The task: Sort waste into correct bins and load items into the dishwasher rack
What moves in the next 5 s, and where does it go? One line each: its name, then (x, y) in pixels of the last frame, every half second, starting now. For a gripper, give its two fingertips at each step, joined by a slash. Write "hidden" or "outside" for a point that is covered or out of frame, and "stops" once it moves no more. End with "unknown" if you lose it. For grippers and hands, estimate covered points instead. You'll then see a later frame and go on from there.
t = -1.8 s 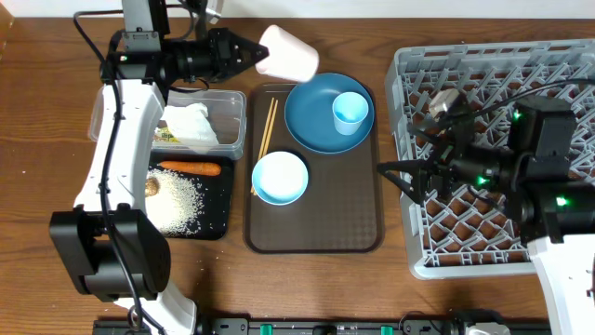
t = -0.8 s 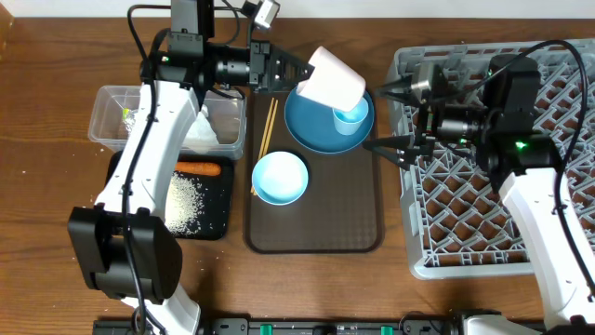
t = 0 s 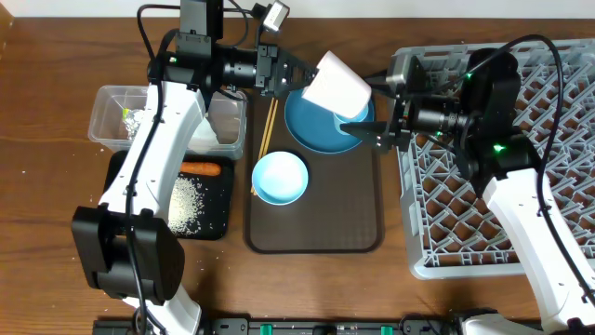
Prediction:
robot's right gripper: (341, 124)/(352, 84) (340, 126)/(353, 79) (339, 119)/(349, 81) (339, 109)/(348, 79) (340, 104)/(348, 76) (340, 104)/(350, 72) (338, 112)/(351, 70) (339, 109)/(350, 71) (338, 106)/(349, 70) (337, 106)/(348, 71) (329, 105)/(337, 75)

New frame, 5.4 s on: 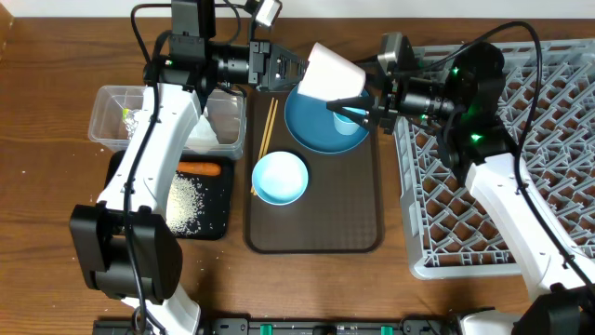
pink cup: (331, 74) (330, 75) (331, 73) (350, 68) (404, 64) (451, 75) (483, 95) (497, 112) (487, 124) stops
robot's left gripper: (317, 70)/(317, 69) (318, 75)/(318, 75) (316, 74)/(319, 71) (287, 62)/(291, 59) (280, 70)/(286, 66) (275, 73)/(282, 68) (270, 76)/(287, 65) stops
robot's right gripper: (330, 99)/(337, 73) (330, 99)/(336, 73) (330, 96)/(338, 71) (342, 92)/(350, 70) (403, 72)/(416, 64) (460, 87)/(480, 92) (501, 115)/(529, 123) (492, 118)/(518, 124) (480, 130)/(505, 136) stops

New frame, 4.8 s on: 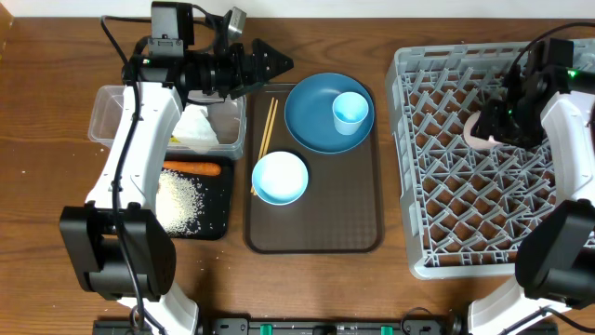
pink cup: (482, 130) (486, 123) (461, 120) (435, 119) (436, 127) (433, 135) (432, 139) (431, 143) stops
robot's right gripper: (478, 133)/(502, 139) (481, 128)/(505, 134) (459, 114)/(485, 117) (432, 121)/(457, 122) (432, 131)/(458, 131) (428, 142)/(453, 142) (426, 144)/(450, 144) (421, 146)/(454, 146) (422, 135)/(458, 135) (395, 99)/(434, 95) (390, 106)/(436, 101)

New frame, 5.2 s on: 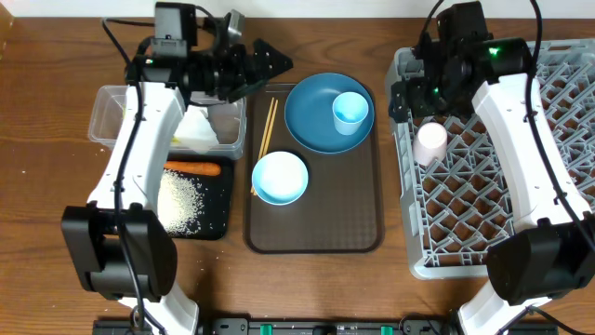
light blue cup: (350, 113) (350, 113) (350, 113) (350, 113) (350, 115) (341, 112) (318, 94) (295, 75) (320, 86) (341, 88) (348, 81)
robot's left gripper: (264, 85)/(291, 65) (290, 102)/(333, 95) (295, 104)/(338, 94) (314, 116)/(349, 111) (322, 118)/(342, 115) (329, 118)/(330, 117) (283, 80)/(285, 80) (275, 74)/(276, 74) (302, 79)/(302, 79) (336, 77)/(336, 77) (336, 73)/(337, 73)
robot's right gripper: (395, 111)/(442, 105) (405, 117)/(454, 112) (423, 116)/(474, 115) (421, 122)/(470, 122) (420, 125)/(469, 125) (420, 125)/(469, 125) (419, 126)/(468, 125) (375, 128)/(407, 117) (383, 111)/(397, 94) (375, 111)/(386, 91) (355, 111)/(361, 84)

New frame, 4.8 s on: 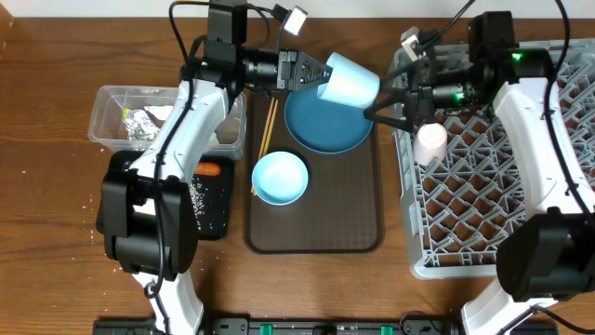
light blue cup: (349, 81) (348, 80) (347, 79) (346, 79) (345, 78) (344, 79) (355, 71) (413, 79) (481, 93) (471, 95) (460, 98)
robot's left gripper: (336, 73)/(337, 73) (336, 73)/(337, 73) (337, 73)/(337, 73) (337, 74)/(337, 74) (334, 79)/(335, 78) (332, 86)/(333, 86) (316, 82)/(323, 79) (296, 97)/(307, 91) (283, 104)/(297, 98) (281, 108)/(296, 102) (280, 110)/(295, 103)
robot's right gripper: (365, 111)/(372, 87) (346, 112)/(350, 83) (345, 112)/(350, 80) (347, 101)/(350, 83) (345, 92)/(349, 75) (345, 92)/(349, 77) (349, 87)/(356, 73) (419, 76)/(439, 74) (481, 102)/(510, 106) (469, 97)/(496, 100) (451, 105)/(476, 107)

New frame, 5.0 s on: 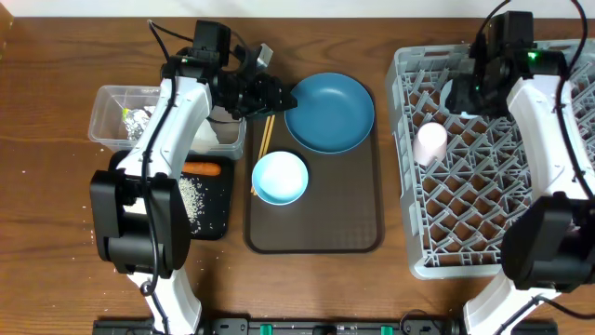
light blue cup: (460, 98) (453, 113) stops
dark blue plate: (329, 113) (329, 113) (329, 113) (329, 113) (329, 113) (329, 113) (329, 113) (329, 113) (329, 113) (331, 114) (321, 100)
robot's left gripper: (280, 110)/(295, 103) (280, 110)/(295, 103) (279, 110)/(296, 103) (266, 120)/(285, 113) (264, 122)/(287, 119) (275, 120)/(298, 118) (277, 119)/(299, 116) (282, 119)/(295, 117) (282, 124)/(295, 122) (291, 118)/(292, 118) (271, 93)/(272, 92)
robot's right gripper: (451, 105)/(476, 107) (446, 117)/(471, 119) (440, 110)/(482, 114) (427, 93)/(469, 95) (395, 104)/(435, 100) (399, 111)/(441, 107) (400, 112)/(442, 107) (400, 112)/(442, 107) (400, 112)/(442, 107) (400, 112)/(442, 107) (399, 105)/(442, 99)

